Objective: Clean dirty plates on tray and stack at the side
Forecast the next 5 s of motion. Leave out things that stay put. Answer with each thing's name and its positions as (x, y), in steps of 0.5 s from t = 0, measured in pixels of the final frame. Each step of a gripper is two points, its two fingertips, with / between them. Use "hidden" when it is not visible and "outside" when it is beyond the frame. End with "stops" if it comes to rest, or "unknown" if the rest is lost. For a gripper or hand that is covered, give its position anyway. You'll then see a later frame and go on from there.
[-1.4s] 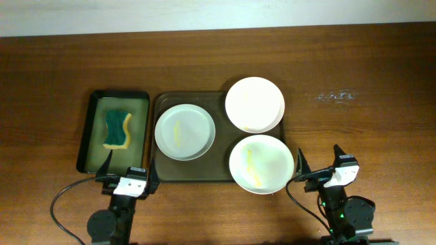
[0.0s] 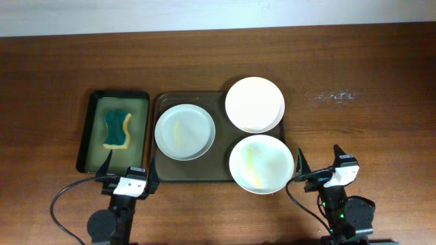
robot's left gripper: (113, 151)/(151, 158) (113, 151)/(151, 158) (113, 151)/(151, 158) (113, 149)/(152, 156) (110, 123)/(152, 136) (134, 101)/(165, 111) (113, 103)/(148, 104) (80, 114)/(116, 108) (84, 116)/(119, 110) (85, 122)/(120, 116) (105, 134)/(125, 132)
robot's right gripper: (299, 150)/(333, 146) (299, 150)/(333, 146) (301, 149)/(335, 146) (302, 147)/(337, 143) (316, 150)/(357, 141) (291, 119)/(325, 114) (239, 113)/(256, 113) (216, 123)/(226, 124) (210, 120)/(224, 119) (210, 133)/(210, 133) (213, 135)/(213, 135)

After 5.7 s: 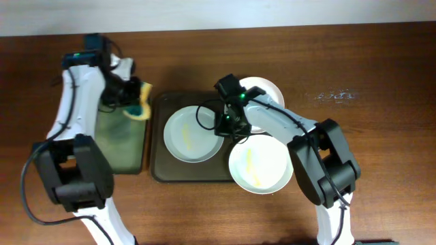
green and yellow sponge: (138, 102) (182, 128) (194, 140) (178, 137) (187, 124) (190, 135) (180, 141) (182, 117) (158, 104) (151, 99) (148, 98)
pale blue plate: (193, 134) (195, 133) (195, 131) (191, 137) (191, 133) (191, 138) (191, 141) (192, 133) (197, 140) (203, 124) (204, 109)
robot's left gripper: (139, 102)/(139, 102) (183, 129)/(183, 129) (195, 137)/(195, 137) (182, 143)/(182, 143) (178, 132)/(178, 132) (189, 126)/(189, 126) (193, 149)/(193, 149) (170, 123)/(170, 123) (163, 101)/(163, 101) (149, 97)/(149, 97) (149, 97)/(149, 97)
robot's right gripper: (222, 134)/(222, 134) (223, 134)/(223, 134) (223, 135)/(223, 135) (219, 143)/(219, 143) (218, 142)/(219, 142) (218, 142)/(219, 142) (219, 143)/(219, 143) (219, 140)/(219, 140) (226, 143)/(226, 143) (229, 114)/(230, 114) (221, 109)/(222, 109)

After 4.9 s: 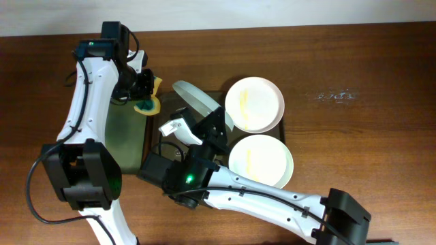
green and yellow sponge: (149, 98) (148, 96) (147, 95) (147, 95) (147, 95) (147, 96) (147, 96) (147, 95) (172, 116) (181, 126) (186, 134)
pale blue plate: (203, 105) (208, 123) (334, 110) (330, 121) (328, 128) stops
cream white plate: (261, 164) (261, 164) (261, 164) (261, 164) (260, 166) (258, 176) (195, 142) (194, 146) (194, 141) (194, 138) (193, 137)
robot's left gripper: (149, 97)/(149, 97) (148, 94)/(148, 94) (148, 93)/(148, 93) (148, 93)/(148, 93) (148, 94)/(148, 94) (148, 95)/(148, 95) (148, 95)/(148, 95) (148, 93)/(148, 93) (167, 107)/(167, 107) (186, 132)/(186, 132) (195, 148)/(195, 148)
robot's right gripper: (221, 109)/(221, 109) (237, 114)/(237, 114) (363, 124)/(364, 124) (341, 138)/(354, 149) (286, 168)/(298, 170) (287, 179)/(287, 179) (223, 148)/(223, 148) (218, 138)/(226, 137) (224, 142)/(224, 142) stops

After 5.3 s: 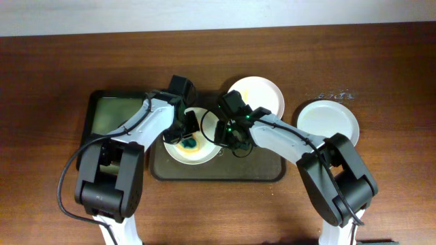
green and yellow sponge: (189, 138) (181, 136) (187, 123) (177, 121) (163, 122) (159, 116) (163, 109) stops
cream white plate: (193, 136) (193, 137) (192, 136) (192, 137) (193, 139) (205, 142) (220, 126) (219, 125) (205, 141) (191, 154) (189, 141)
robot's left gripper: (187, 136)/(187, 136) (180, 123)/(180, 123) (197, 118)/(197, 118) (191, 151)/(191, 151) (171, 120)/(171, 120) (158, 112)/(158, 112) (165, 104)/(165, 104) stops
robot's right gripper: (222, 141)/(222, 141) (221, 140)/(221, 140) (222, 141)/(222, 141) (220, 143)/(220, 143) (221, 142)/(221, 142) (238, 146)/(238, 146) (246, 121)/(246, 121) (242, 118)/(242, 118) (219, 154)/(224, 154) (208, 134)/(221, 129) (218, 136)/(219, 136)

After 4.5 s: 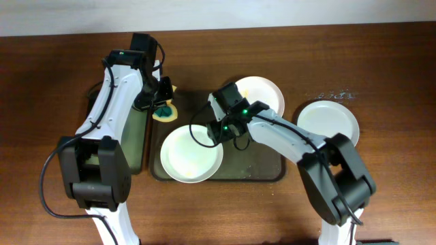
green and yellow sponge: (165, 106) (165, 106) (176, 129) (184, 118) (188, 103) (178, 101) (170, 104) stops
cream white plate: (191, 154) (189, 141) (195, 133) (200, 124) (203, 119) (197, 131) (198, 141) (222, 134) (229, 115) (236, 118) (283, 124)
robot's left gripper: (165, 104)/(165, 104) (165, 104)/(165, 104) (178, 127)/(178, 127) (190, 131)/(190, 131) (185, 105)/(185, 105) (171, 94)/(171, 94) (169, 100)/(169, 100) stops
robot's right gripper: (208, 134)/(221, 129) (218, 136)/(219, 136) (225, 133)/(225, 133) (228, 133)/(228, 133) (228, 132)/(229, 132) (219, 141)/(231, 142) (223, 146)/(223, 146) (245, 127)/(245, 127) (247, 113)/(247, 113) (246, 127)/(246, 127) (337, 118)/(337, 118)

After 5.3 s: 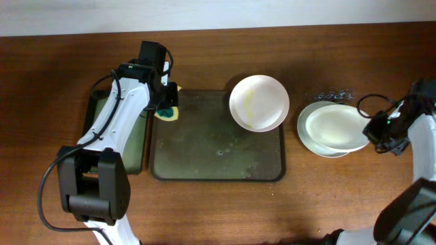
green and yellow sponge: (167, 105) (167, 106) (167, 106) (167, 107) (167, 107) (167, 107) (167, 107) (167, 107) (168, 109) (175, 111) (179, 111)
cream white plate: (338, 127) (328, 127) stops
pinkish white plate: (260, 103) (260, 103) (260, 103) (260, 103) (249, 111) (231, 124) (222, 131) (219, 129) (211, 129) (207, 133) (206, 134)
robot's left gripper: (167, 103)/(167, 103) (167, 103)/(167, 103) (167, 103)/(167, 103) (167, 104)/(167, 104) (167, 104)/(167, 104) (167, 104)/(167, 104) (167, 104)/(167, 104) (167, 104)/(167, 104) (166, 107)/(166, 107) (177, 109)/(177, 109) (189, 115)/(189, 115)
robot's right gripper: (370, 138)/(370, 138) (333, 121)/(352, 133) (289, 109)/(312, 117) (275, 114)/(293, 120) (261, 125)/(274, 129) (234, 150)/(247, 151) (242, 118)/(257, 115) (246, 125)/(247, 125) (237, 137)/(237, 137) (233, 138)/(233, 138) (233, 138)/(233, 138)

